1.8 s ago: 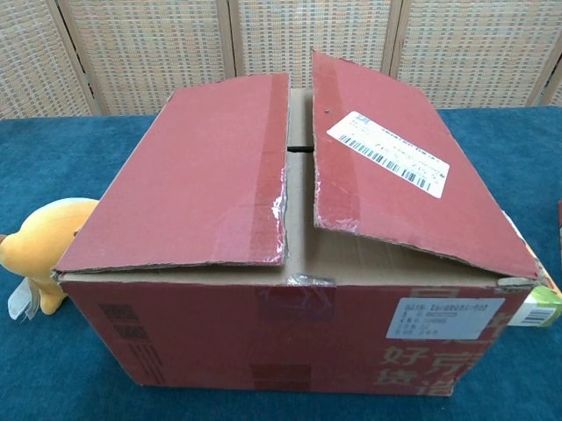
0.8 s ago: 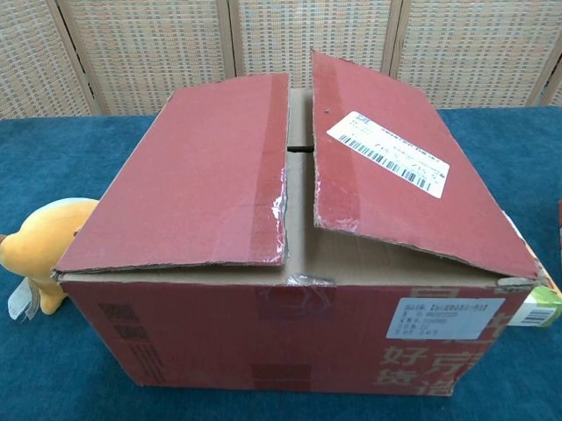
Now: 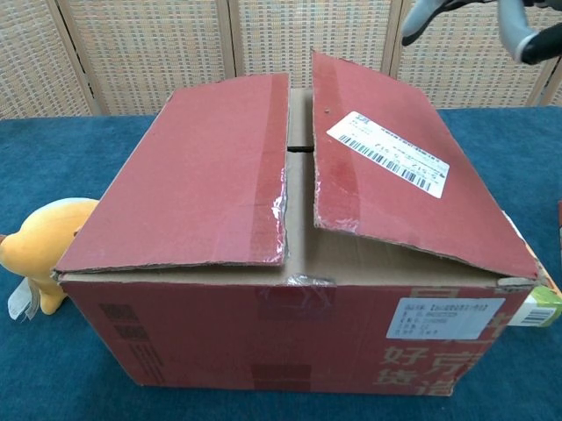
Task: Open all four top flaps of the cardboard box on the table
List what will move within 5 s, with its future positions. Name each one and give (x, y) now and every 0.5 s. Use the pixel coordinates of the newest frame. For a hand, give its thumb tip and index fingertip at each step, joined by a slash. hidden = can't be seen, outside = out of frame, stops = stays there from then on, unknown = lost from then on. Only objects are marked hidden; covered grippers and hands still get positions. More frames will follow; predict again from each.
red cardboard box: (297, 230) (297, 230) (297, 230) (297, 230) (299, 230) (299, 229) (302, 224) (314, 209) (313, 217) (305, 233) (300, 235)
right robot hand: (508, 0)/(407, 34) (397, 0)/(306, 33) (343, 18)/(264, 68) (345, 43)/(274, 95) (353, 50)/(285, 102) (390, 25)/(314, 67) (426, 0)/(342, 32) outside outside outside outside

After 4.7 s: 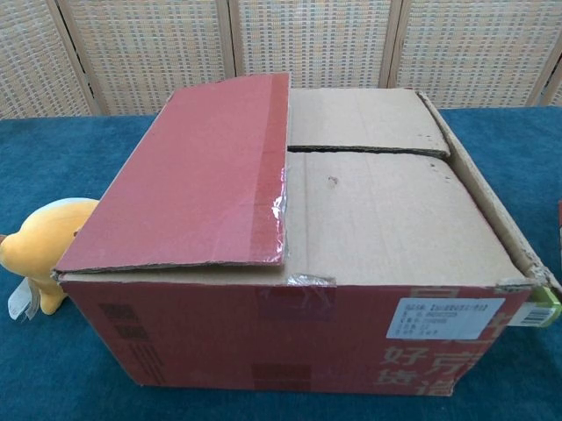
red cardboard box: (300, 235) (300, 235) (300, 235) (300, 235) (300, 235) (300, 235) (300, 235) (300, 235) (299, 231) (299, 228) (278, 209)
left robot hand: outside outside (11, 146)/(124, 39) (143, 118)/(251, 59) (244, 54)/(339, 103) (287, 85)/(348, 149) (287, 102)/(323, 173) (273, 72)/(294, 151) (244, 25)/(268, 112) (180, 0)/(217, 60) (57, 0)/(103, 32)

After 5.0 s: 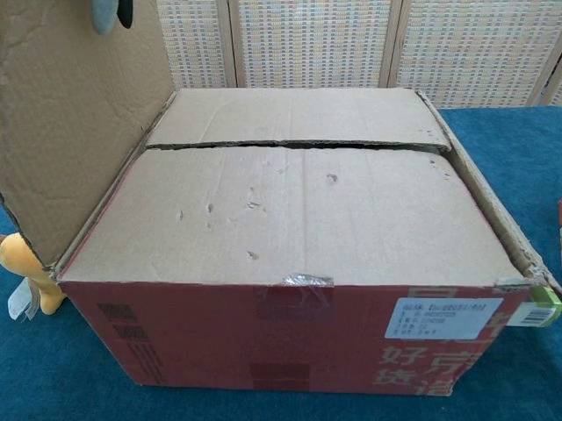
red cardboard box: (278, 209) (278, 215) (280, 227) (283, 237) (283, 237) (283, 237) (283, 237) (283, 237) (283, 237) (283, 233) (283, 219)
left robot hand: (57, 0)/(103, 32) outside outside (0, 86)/(39, 21) (58, 94)/(112, 22) (127, 125)/(176, 48) (164, 149)/(205, 70) (184, 148)/(220, 70) (195, 150)/(230, 81) (200, 124)/(227, 57) (191, 60)/(211, 0)

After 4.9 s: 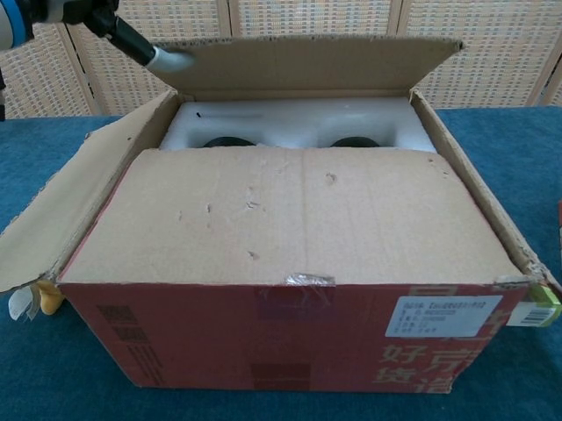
red cardboard box: (283, 220) (283, 213) (283, 212) (283, 232) (283, 237) (283, 237) (283, 237) (283, 237) (283, 237) (283, 237) (283, 229)
left robot hand: (191, 60)/(211, 0) outside outside (211, 2)/(227, 0) (205, 17)/(213, 14) (189, 38)/(197, 60) (183, 65)/(186, 115) (162, 104)/(167, 144) (170, 112)/(172, 150) (171, 91)/(176, 137) (152, 32)/(181, 89)

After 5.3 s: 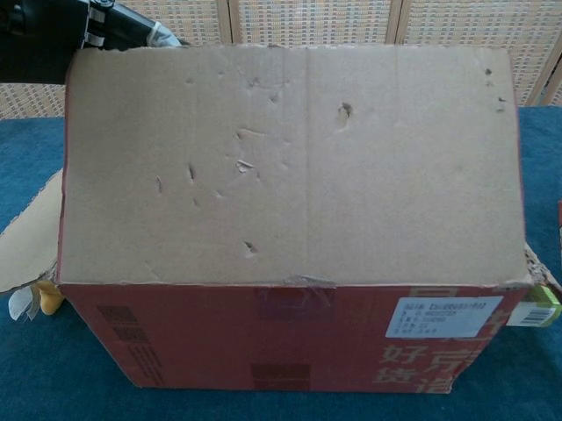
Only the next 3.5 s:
red cardboard box: (284, 218) (283, 195) (283, 235) (284, 254) stops
left robot hand: (132, 0)/(186, 54) outside (54, 162)/(207, 140) (11, 254)/(177, 198) (42, 133)/(112, 80) (0, 70)/(11, 25) outside outside

